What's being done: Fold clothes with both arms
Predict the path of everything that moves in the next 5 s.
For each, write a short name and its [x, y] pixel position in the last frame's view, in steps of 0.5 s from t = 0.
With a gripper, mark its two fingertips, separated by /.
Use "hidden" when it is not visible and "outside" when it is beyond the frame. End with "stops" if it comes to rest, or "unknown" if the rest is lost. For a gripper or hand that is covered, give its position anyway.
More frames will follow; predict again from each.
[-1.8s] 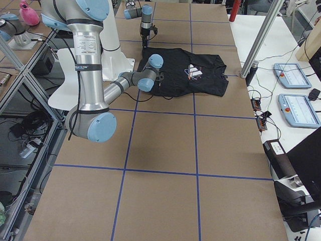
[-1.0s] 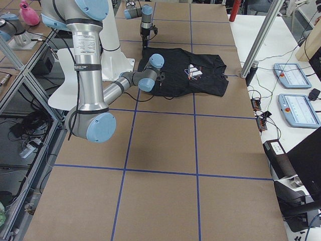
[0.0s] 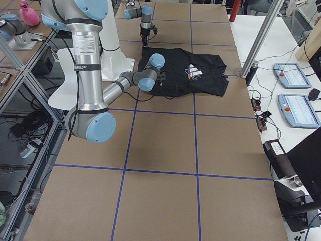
black T-shirt: [182, 72] [182, 72] [177, 71] [172, 70] [170, 69] [171, 70] [176, 70] [181, 69] [185, 69] [186, 70] [188, 70]
robot's left gripper: [144, 48]/[144, 50] [144, 49]/[144, 49] [142, 43]/[142, 44] [139, 37]/[139, 37] [133, 35]/[133, 35] [142, 35]/[142, 35] [158, 30]/[158, 30] [168, 30]/[168, 30] [179, 31]/[179, 31] [186, 35]/[186, 35] [191, 38]/[191, 38]
robot's right gripper: [143, 82]/[143, 83] [144, 83]/[144, 83] [141, 80]/[141, 80] [132, 78]/[132, 78] [126, 78]/[126, 79] [137, 79]/[137, 79] [151, 78]/[150, 78] [167, 76]/[167, 76] [179, 76]/[178, 76] [192, 75]/[192, 75] [203, 80]/[203, 80]

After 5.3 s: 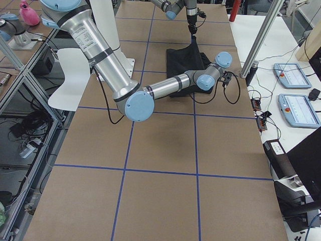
robot's left gripper: [193, 39]/[193, 39] [196, 38]/[196, 38] [198, 39]/[198, 39] [199, 38]/[199, 39] [199, 39]/[199, 39] [200, 39]/[200, 39] [200, 39]/[200, 39] [200, 34]/[204, 37] [202, 30]/[207, 32] stops
robot's right gripper: [205, 84]/[205, 84] [205, 85]/[205, 85] [209, 81]/[208, 82] [211, 82]/[211, 82] [212, 84]/[212, 84] [212, 81]/[212, 81] [212, 79]/[212, 80] [213, 75]/[210, 85] [202, 78]/[199, 88] [184, 85]/[181, 95] [176, 88]/[173, 98]

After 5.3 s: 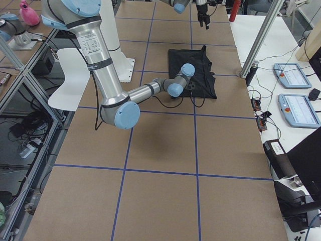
black T-shirt: [191, 73] [191, 73] [187, 74] [181, 75] [173, 75] [166, 75] [161, 74] stops
robot's left gripper: [202, 27]/[207, 30] [202, 27]/[207, 29] [202, 27]/[207, 29] [202, 26]/[207, 28] [201, 25]/[206, 27] [201, 25]/[205, 27] [192, 33]/[197, 35] [182, 41]/[186, 45] [178, 44]/[181, 49] [175, 46]/[177, 50] [173, 45]/[175, 50]
robot's right gripper: [175, 88]/[172, 98] [174, 92]/[174, 95] [170, 92]/[170, 92] [152, 79]/[152, 79] [134, 65]/[133, 66] [133, 60]/[131, 64] [155, 56]/[151, 67] [168, 56]/[163, 68] [170, 56]/[165, 68] stops

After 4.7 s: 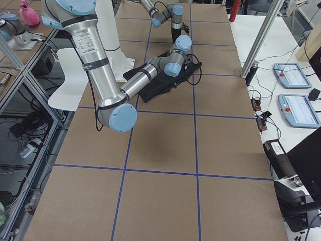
black T-shirt: [161, 74] [161, 74] [161, 74] [162, 74] [163, 74] [164, 73] [168, 72] [175, 70] [183, 69] [186, 68] [187, 68]
robot's left gripper: [174, 46]/[176, 50] [172, 46]/[175, 50] [170, 49]/[172, 52] [170, 51]/[172, 53] [171, 52]/[171, 53] [173, 51]/[173, 51] [183, 49]/[183, 49] [196, 51]/[197, 51] [207, 53]/[207, 53] [211, 52]/[211, 52] [213, 49]/[214, 50]
robot's right gripper: [170, 57]/[166, 68] [171, 57]/[166, 68] [171, 57]/[167, 68] [172, 57]/[167, 68] [172, 57]/[167, 69] [172, 58]/[167, 69] [174, 58]/[168, 70] [174, 59]/[169, 70] [175, 60]/[170, 72] [176, 62]/[171, 73] [176, 64]/[171, 76]

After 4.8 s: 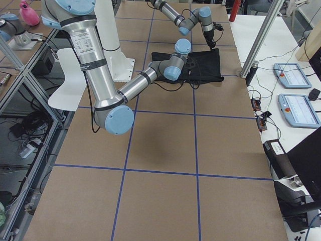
robot's left gripper: [212, 51]/[212, 52] [215, 42]/[219, 45] [212, 37]/[216, 40] [205, 33]/[208, 36] stops
robot's right gripper: [177, 64]/[172, 75] [174, 67]/[171, 78] [170, 69]/[170, 79] [168, 69]/[170, 75] [170, 71]/[172, 77] [169, 74]/[172, 79] stops

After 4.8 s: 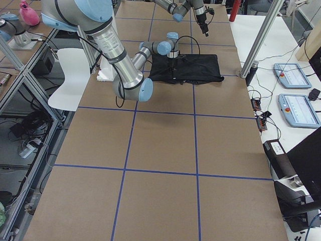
robot's right gripper: [170, 76]/[174, 81] [170, 75]/[173, 80] [170, 76]/[173, 81] [171, 77]/[175, 82] [173, 78]/[176, 83] [171, 82]/[175, 87] [169, 84]/[173, 90] [167, 77]/[170, 83] [162, 72]/[166, 78] [161, 74]/[165, 80] [161, 77]/[164, 83]

